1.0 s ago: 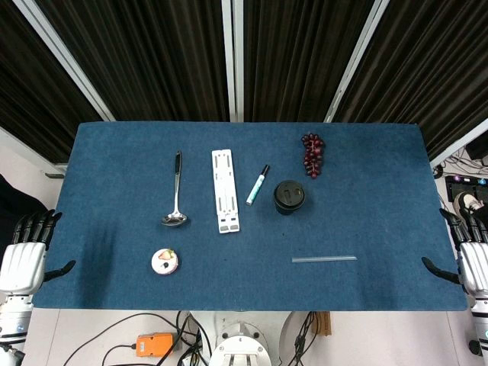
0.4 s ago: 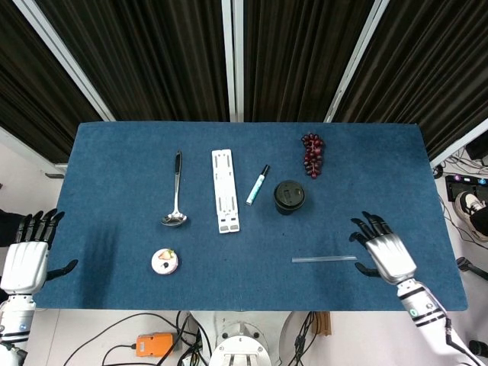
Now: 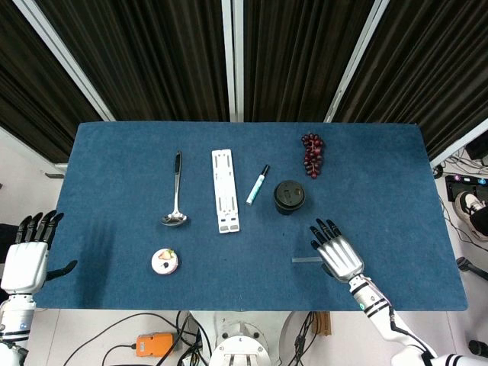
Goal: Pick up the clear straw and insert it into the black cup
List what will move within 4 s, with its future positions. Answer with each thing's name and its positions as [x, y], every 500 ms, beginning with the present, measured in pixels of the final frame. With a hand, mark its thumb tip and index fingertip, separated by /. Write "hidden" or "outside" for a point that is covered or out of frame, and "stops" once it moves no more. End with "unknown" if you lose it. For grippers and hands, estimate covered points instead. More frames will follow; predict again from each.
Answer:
clear straw: [324, 259] [324, 259] [323, 258] [317, 230] [305, 191] [289, 176] [289, 178] [291, 181] [300, 179]
right robot hand: [323, 265]/[312, 242] [323, 262]/[311, 246] [322, 262]/[311, 246] [314, 232]/[311, 221] [304, 197]/[303, 188] [291, 188]/[287, 175] [291, 189]/[288, 177] [292, 191]/[291, 179] [300, 190]/[300, 176]

